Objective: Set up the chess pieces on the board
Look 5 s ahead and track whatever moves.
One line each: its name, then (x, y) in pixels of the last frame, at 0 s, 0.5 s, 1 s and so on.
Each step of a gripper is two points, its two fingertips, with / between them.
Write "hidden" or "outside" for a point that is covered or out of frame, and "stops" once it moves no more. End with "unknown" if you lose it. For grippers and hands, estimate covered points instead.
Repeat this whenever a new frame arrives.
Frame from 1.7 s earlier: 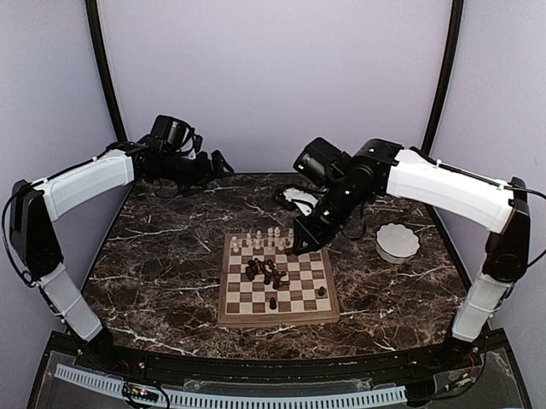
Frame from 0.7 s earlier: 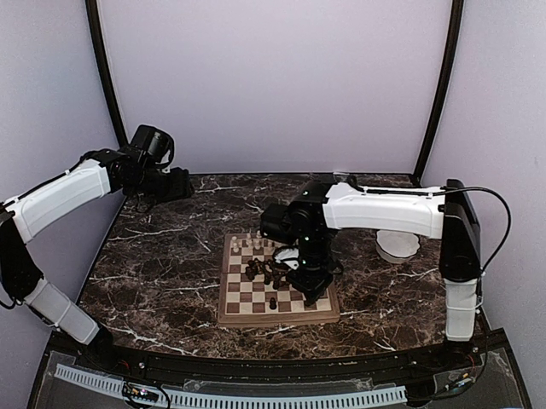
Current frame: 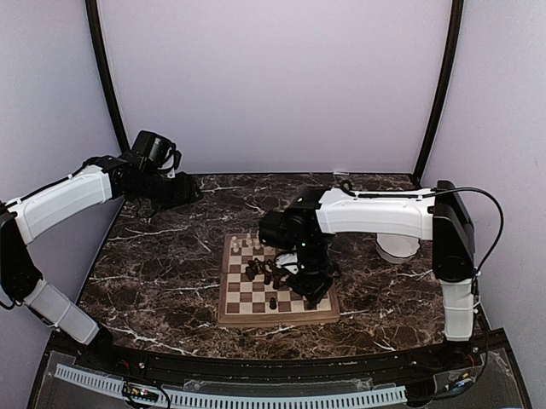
robot's left gripper: (183, 201)/(202, 196) (186, 202)/(204, 195) (188, 203)/(206, 197) (190, 206)/(208, 200) (191, 206)/(209, 200) (195, 208)/(210, 203) (224, 251)/(237, 255) (239, 254)/(256, 257) (243, 265)/(256, 267) (243, 272)/(254, 274) (241, 271)/(251, 273)
robot's right gripper: (315, 305)/(317, 303) (316, 305)/(318, 302) (314, 306)/(319, 301) (315, 304)/(317, 302) (312, 304)/(317, 300) (305, 295)/(312, 287) (300, 247)/(310, 241) (301, 251)/(310, 246) stops

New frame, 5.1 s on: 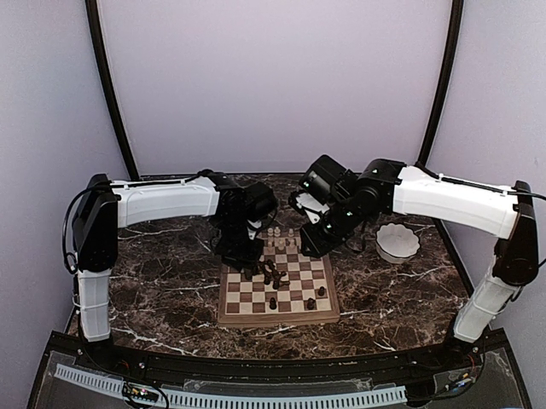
dark chess knight: (248, 273) (247, 273) (241, 278) (238, 289) (243, 299) (244, 304) stops
robot's left gripper: (241, 270)/(251, 273) (244, 271)/(251, 272) (238, 275)/(244, 276) (238, 288)/(243, 290) (244, 297)/(249, 300) (242, 301)/(247, 304) (240, 301)/(249, 306) (244, 259)/(260, 267) (228, 244)/(244, 245) (221, 239)/(236, 239) (221, 238)/(236, 238)
robot's right gripper: (304, 252)/(314, 247) (303, 252)/(313, 247) (303, 254)/(312, 249) (301, 252)/(310, 247) (302, 251)/(311, 246) (302, 251)/(311, 246) (302, 251)/(311, 246) (302, 248)/(309, 244) (281, 272)/(287, 267) (272, 283)/(278, 277) (273, 285)/(276, 283)

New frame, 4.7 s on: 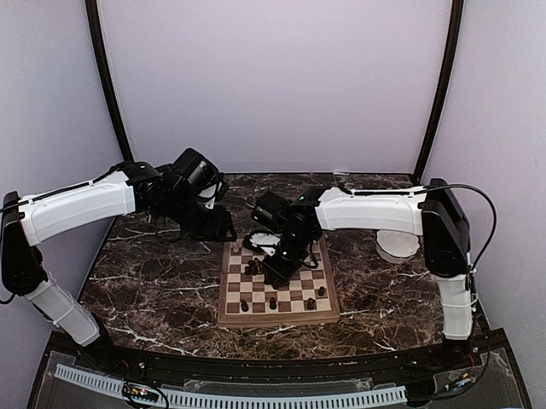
dark chess pawn: (276, 284) (274, 275) (273, 267) (299, 275) (305, 288) (308, 293) stops
robot's left gripper: (221, 238)/(236, 238) (221, 238)/(236, 238) (219, 242)/(234, 242) (222, 242)/(236, 242) (223, 244)/(238, 243) (224, 244)/(238, 244) (225, 247)/(239, 246) (225, 248)/(240, 248) (222, 248)/(237, 248) (211, 241)/(226, 241) (207, 245)/(222, 246)
robot's right gripper: (272, 285)/(277, 280) (272, 283)/(274, 280) (271, 265)/(274, 263) (296, 273)/(298, 271) (302, 287)/(304, 285) (305, 292)/(307, 290) (305, 291)/(309, 288) (298, 282)/(304, 275) (273, 269)/(278, 264) (259, 274)/(265, 269) (260, 279)/(264, 275)

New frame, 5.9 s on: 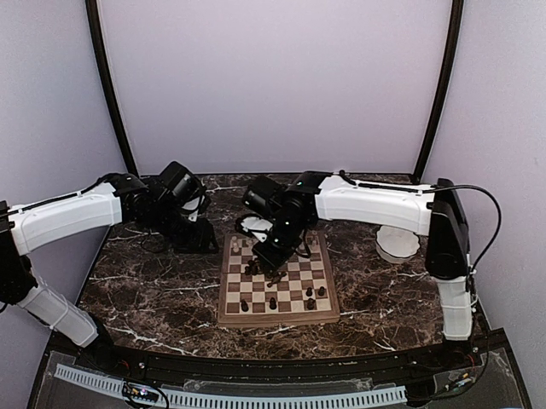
dark chess pawn: (265, 268) (301, 291) (294, 291) (295, 293) stops
robot's left gripper: (203, 251)/(218, 250) (208, 250)/(222, 249) (210, 251)/(224, 249) (211, 252)/(225, 251) (212, 253)/(226, 252) (213, 254)/(227, 252) (213, 254)/(228, 253) (230, 254)/(241, 255) (239, 260)/(249, 261) (242, 266)/(251, 268) (242, 268)/(246, 269)
robot's right gripper: (265, 269)/(267, 267) (299, 290)/(301, 288) (292, 290)/(294, 288) (293, 293)/(295, 291) (294, 294)/(297, 292) (293, 296)/(298, 291) (293, 296)/(299, 289) (289, 273)/(297, 266) (294, 277)/(302, 270) stops

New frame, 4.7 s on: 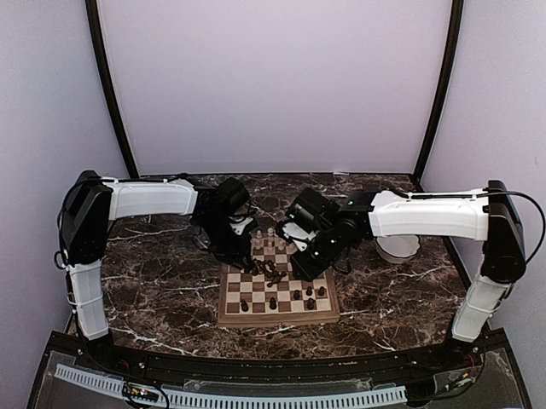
dark chess pawn: (247, 269) (241, 268) (239, 277) (236, 287) (234, 292) stops
robot's left gripper: (242, 268)/(250, 269) (240, 267)/(243, 268) (230, 276)/(233, 277) (234, 288)/(236, 289) (231, 292)/(234, 293) (230, 294)/(233, 295) (228, 291)/(237, 295) (232, 274)/(240, 277) (246, 258)/(251, 260) (250, 261)/(256, 263) (250, 261)/(257, 262)

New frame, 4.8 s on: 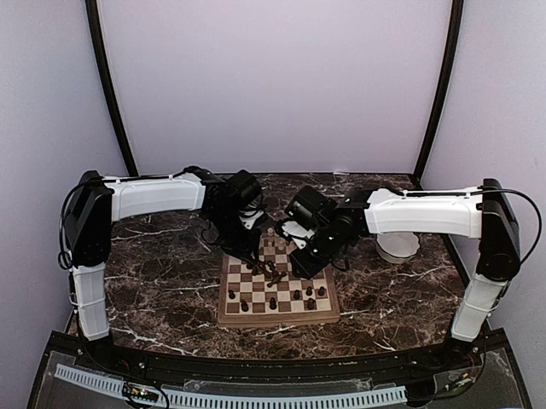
dark chess pawn: (254, 271) (254, 271) (254, 271) (254, 271) (246, 271) (244, 282) (245, 292) stops
robot's left gripper: (250, 261)/(257, 263) (250, 263)/(257, 265) (249, 266)/(257, 268) (250, 269)/(257, 271) (246, 270)/(249, 271) (241, 282)/(243, 283) (241, 290)/(244, 291) (243, 291)/(245, 293) (241, 291)/(247, 294) (243, 288)/(251, 291) (248, 283)/(248, 283)

